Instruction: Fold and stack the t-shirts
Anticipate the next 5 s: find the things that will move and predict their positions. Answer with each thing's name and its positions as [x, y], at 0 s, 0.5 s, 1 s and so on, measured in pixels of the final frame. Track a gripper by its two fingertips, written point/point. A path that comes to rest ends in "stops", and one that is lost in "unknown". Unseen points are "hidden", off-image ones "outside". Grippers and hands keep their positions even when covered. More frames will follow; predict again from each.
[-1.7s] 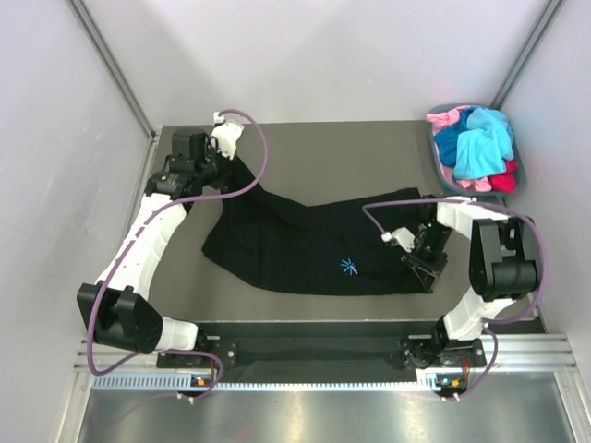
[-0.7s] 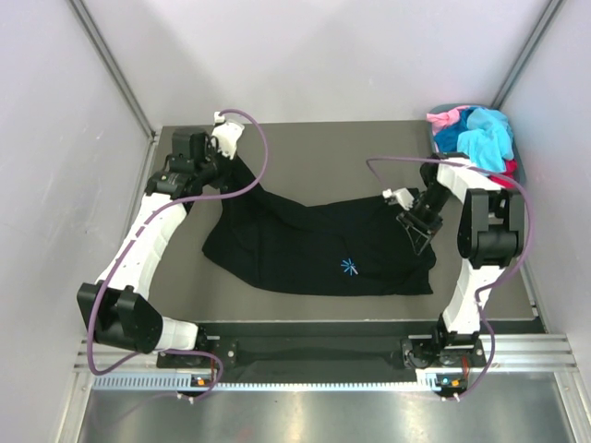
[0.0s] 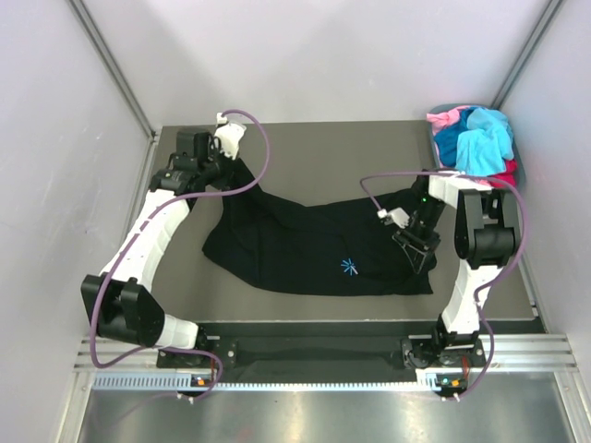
black t-shirt with blue star print: [314, 240] [314, 240] [314, 240] [313, 235] [312, 210] [313, 181] [316, 186] [318, 192] [314, 196] [317, 162] [323, 124]
robot's left gripper: [232, 174]/[232, 174] [232, 174]/[232, 174] [234, 174]/[234, 174] [231, 168]/[231, 168] [198, 109]/[198, 109] [159, 79]/[159, 79] [91, 93]/[91, 93] [40, 51]/[40, 51] [154, 71]/[154, 71] [176, 66]/[176, 66] [109, 71]/[109, 71]
robot's right gripper: [417, 271]/[423, 265] [416, 267]/[420, 263] [412, 263]/[415, 260] [413, 227]/[413, 227] [429, 126]/[429, 126] [489, 59]/[489, 59] outside outside [479, 39]/[479, 38] [463, 24]/[464, 24] [534, 38]/[534, 38]

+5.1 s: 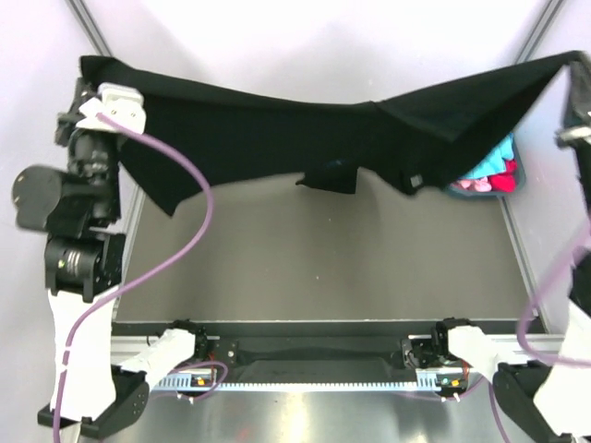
black t-shirt with blue star print: [323, 132] [334, 168] [321, 206] [315, 214] [320, 205] [327, 179] [335, 194] [322, 226] [315, 234] [312, 242] [319, 236]
robot's left gripper: [86, 76]/[86, 76] [70, 39]/[70, 39] [171, 84]/[171, 84] [236, 119]/[236, 119] [247, 120]/[247, 120] [179, 74]/[179, 74] [80, 85]/[80, 85] outside [120, 86]/[120, 86] [213, 145]/[213, 145] [233, 135]/[233, 135]
robot's right gripper: [574, 48]/[574, 48] outside [460, 43]/[460, 43] [424, 71]/[424, 70] [423, 75]/[423, 75] [497, 32]/[497, 32] outside outside [532, 53]/[532, 52] [432, 101]/[432, 101] [407, 123]/[407, 123]

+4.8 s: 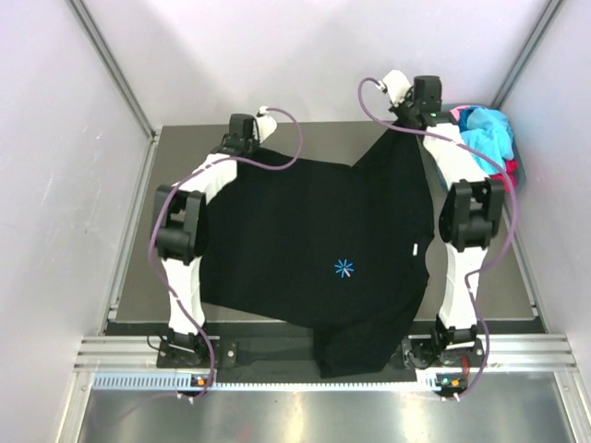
black t-shirt with blue star print: [319, 245] [318, 217] [318, 203] [318, 209] [317, 212] [316, 214] [315, 217] [313, 223] stops
robot's left gripper: [235, 146]/[235, 146] [216, 115]/[216, 115] [218, 104]/[218, 104] [221, 113]/[221, 113] [221, 114]/[221, 114] [224, 110]/[224, 110] [221, 136]/[221, 136] [212, 147]/[212, 147] [199, 153]/[218, 162] [208, 158]/[227, 167] [200, 165]/[216, 170]
robot's right gripper: [408, 115]/[408, 115] [416, 95]/[416, 95] [420, 80]/[420, 80] [411, 118]/[411, 118] [423, 113]/[423, 113] [425, 120]/[425, 120] [423, 147]/[424, 147] [409, 179]/[409, 179] [397, 180]/[407, 172] [405, 181]/[414, 177] [400, 173]/[409, 168]

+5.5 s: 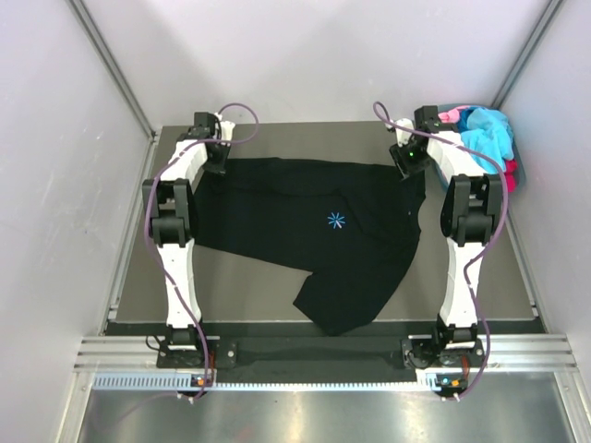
robot's left gripper: [219, 173]/[222, 174] [214, 169]/[214, 169] [218, 171]/[218, 171] [222, 188]/[222, 188] [220, 190]/[220, 190] [223, 190]/[223, 190] [223, 188]/[223, 188] [223, 169]/[223, 169] [214, 167]/[214, 167] [212, 152]/[212, 152] [213, 154]/[213, 154]
robot's right gripper: [400, 179]/[409, 175] [399, 179]/[407, 174] [397, 194]/[404, 188] [395, 232]/[397, 222] [401, 240]/[402, 228] [400, 242]/[401, 231] [402, 216]/[403, 214] [399, 211]/[403, 203] [398, 201]/[403, 194] [403, 236]/[405, 227] [398, 243]/[399, 233]

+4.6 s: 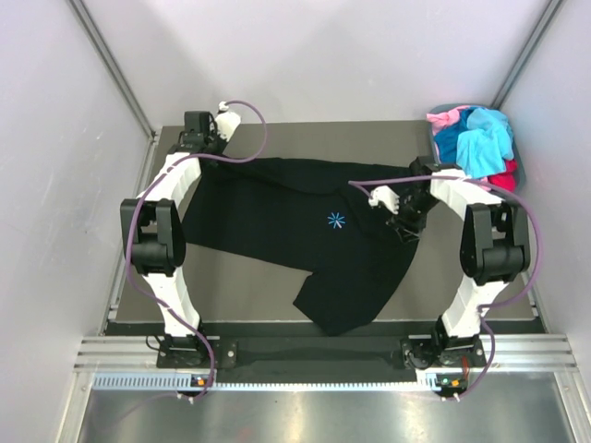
black t-shirt with blue star print: [313, 226] [313, 226] [313, 226] [313, 226] [314, 220] [315, 212] [316, 206] [316, 206] [316, 210] [315, 210] [312, 215]
robot's left gripper: [213, 153]/[213, 153] [213, 155]/[213, 155] [213, 158]/[213, 158] [214, 154]/[214, 154] [212, 129]/[212, 129] [214, 98]/[214, 98] [225, 88]/[225, 88] [225, 88]/[225, 88] [232, 106]/[232, 106] [222, 101]/[222, 101] [219, 102]/[219, 102]
robot's right gripper: [403, 241]/[405, 232] [398, 247]/[399, 237] [399, 238]/[399, 236] [403, 214]/[403, 213] [427, 139]/[427, 139] [421, 132]/[421, 132] [425, 113]/[425, 113] [425, 107]/[425, 107] [420, 122]/[420, 122] [419, 125]/[419, 125] [413, 142]/[413, 142]

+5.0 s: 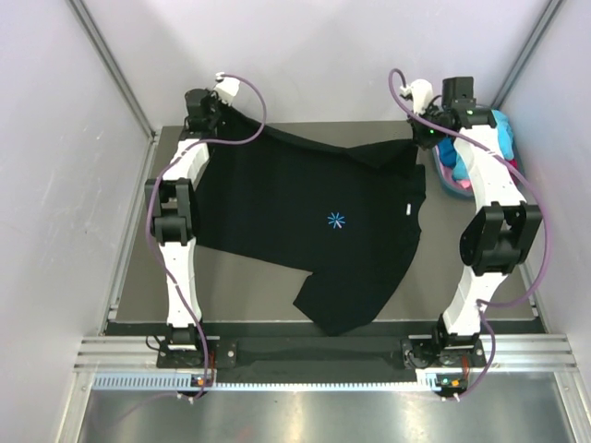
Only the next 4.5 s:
robot's left gripper: [219, 102]/[219, 102] [215, 125]/[215, 125] [214, 140]/[214, 140] [211, 160]/[211, 160] [210, 172]/[210, 172] [202, 157]/[202, 157] [202, 174]/[202, 174] [175, 162]/[192, 170] [214, 165]/[222, 169] [219, 157]/[229, 162]
robot's right gripper: [413, 142]/[413, 142] [398, 159]/[398, 159] [394, 172]/[395, 172] [388, 180]/[388, 180] [382, 191]/[382, 191] [383, 192]/[383, 192] [381, 198]/[381, 198] [375, 200]/[381, 192] [374, 171]/[380, 167] [392, 175]/[400, 171]

